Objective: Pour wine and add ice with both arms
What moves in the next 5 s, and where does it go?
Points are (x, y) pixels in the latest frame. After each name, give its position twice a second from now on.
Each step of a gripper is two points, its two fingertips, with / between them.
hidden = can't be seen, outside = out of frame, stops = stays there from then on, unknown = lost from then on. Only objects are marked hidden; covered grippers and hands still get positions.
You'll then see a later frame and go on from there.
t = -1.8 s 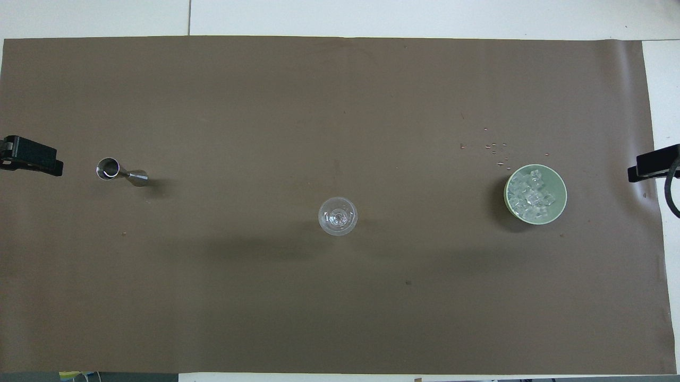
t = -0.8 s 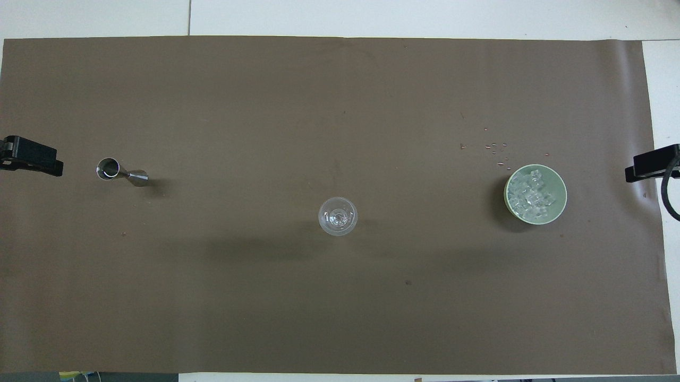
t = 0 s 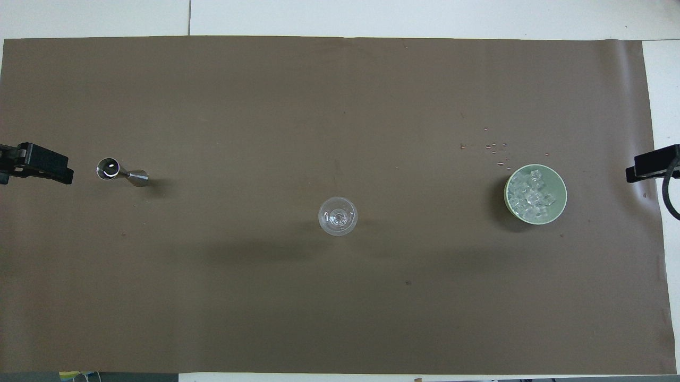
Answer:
robot's left gripper: (66, 177)/(6, 178) (67, 163)/(8, 164) (92, 116)/(40, 118) (91, 103)/(49, 126) (76, 104)/(52, 144) (81, 113)/(66, 151) (92, 133)/(84, 170) (98, 158)/(97, 195) (103, 159)/(106, 195) (117, 157)/(123, 191) (124, 161)/(132, 196)

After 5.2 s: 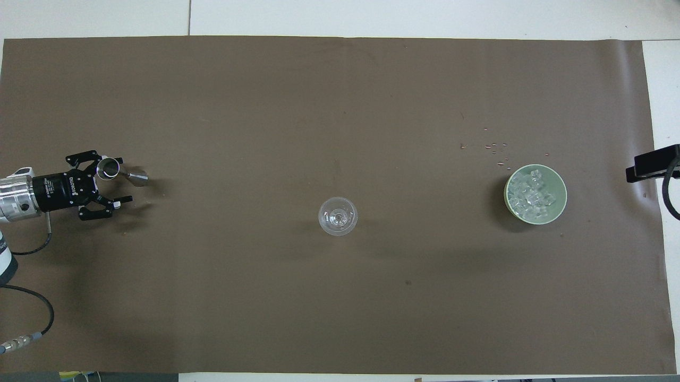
steel jigger: (121, 172) (121, 172) (121, 172) (121, 172) (120, 171) (118, 170) (116, 169) (125, 166) (168, 165) (243, 176) (281, 193)
robot's left gripper: (121, 161)/(131, 196) (118, 155)/(129, 189) (120, 154)/(131, 187) (121, 154)/(132, 187) (127, 157)/(136, 182) (129, 165)/(132, 173) (129, 164)/(131, 172) (125, 158)/(128, 167) (182, 165)/(183, 176) (255, 171)/(256, 182) (286, 191)/(286, 202)

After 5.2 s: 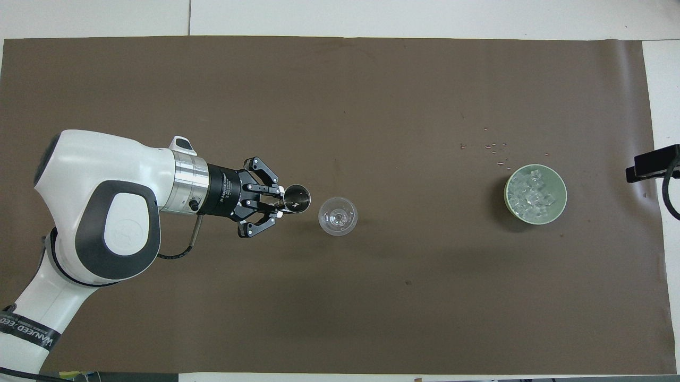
steel jigger: (289, 199) (302, 204) (308, 206) (313, 205) (314, 207) (317, 210) (321, 212) (324, 212) (313, 207) (276, 189) (209, 173)
robot's left gripper: (292, 197)/(291, 208) (300, 199)/(299, 210) (300, 198)/(299, 209) (301, 197)/(300, 207) (299, 192)/(297, 203) (302, 194)/(298, 204) (303, 195)/(299, 205) (304, 197)/(299, 207) (301, 199)/(298, 210) (271, 181)/(269, 191) (211, 171)/(211, 181)
robot's right gripper: outside/(635, 175) outside/(635, 175) outside/(635, 175) outside/(635, 175) outside/(635, 175) outside/(634, 176) (659, 177)/(605, 176) (618, 181)/(571, 180) (584, 177)/(541, 177) (564, 178)/(524, 186) (552, 185)/(524, 194)

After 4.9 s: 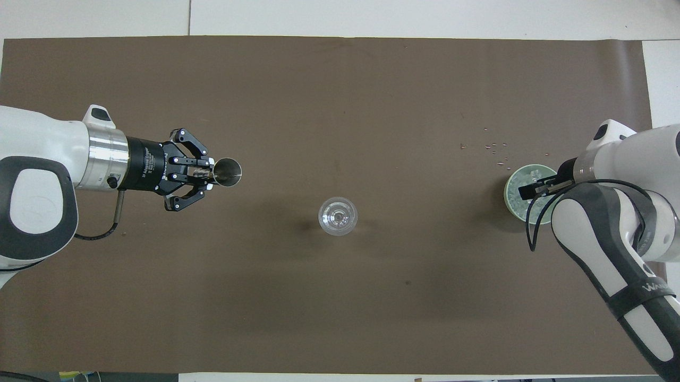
steel jigger: (219, 172) (174, 177) (141, 172) (125, 165) (125, 165) (127, 167) stops
robot's left gripper: (223, 169)/(222, 180) (175, 173)/(176, 183) (150, 166)/(152, 175) (135, 159)/(136, 168) (136, 159)/(138, 167) (140, 165)/(142, 173) (136, 159)/(141, 181) (121, 161)/(126, 199) (97, 151)/(95, 189) (78, 127)/(61, 164) (46, 106)/(25, 145)
robot's right gripper: (553, 183)/(524, 192) (549, 185)/(523, 194) (545, 187)/(521, 196) (544, 189)/(521, 197) (542, 191)/(522, 198) (541, 193)/(522, 200) (542, 194)/(523, 201) (542, 191)/(523, 197) (541, 192)/(522, 198) (538, 196)/(523, 201) (535, 197)/(526, 200)

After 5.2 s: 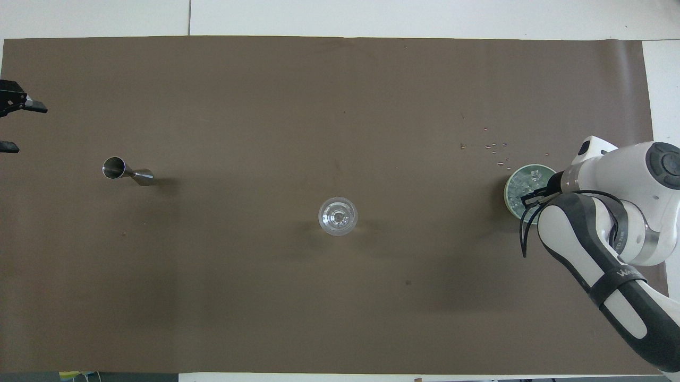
clear ice cube: (534, 197) hidden hidden hidden hidden hidden hidden hidden (339, 218) stops
robot's left gripper: (39, 109)/(13, 146) (87, 133)/(38, 150) (74, 158)/(19, 163) (78, 172)/(22, 174) (77, 173)/(21, 173) (77, 173)/(21, 173) (77, 171)/(21, 170) (81, 171)/(25, 170) (82, 170)/(26, 169) (78, 168)/(21, 167) (77, 165)/(20, 164)
robot's right gripper: (535, 197)/(526, 200) (537, 190)/(528, 193) (531, 170)/(521, 173) (431, 158)/(418, 160) (348, 187)/(334, 188) (339, 207)/(326, 208) (345, 210)/(327, 211) (356, 199)/(334, 201) (485, 141)/(434, 139) (603, 125)/(547, 121) (647, 152)/(588, 149)

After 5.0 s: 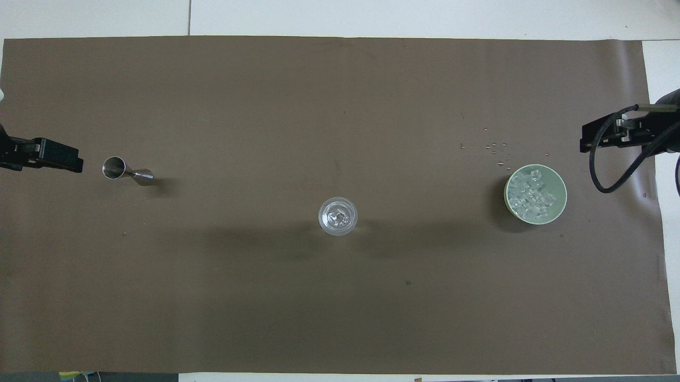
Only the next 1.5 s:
robot's right gripper: (647, 150)/(587, 146) (662, 176)/(601, 174) (673, 169)/(611, 168) (678, 169)/(617, 165)

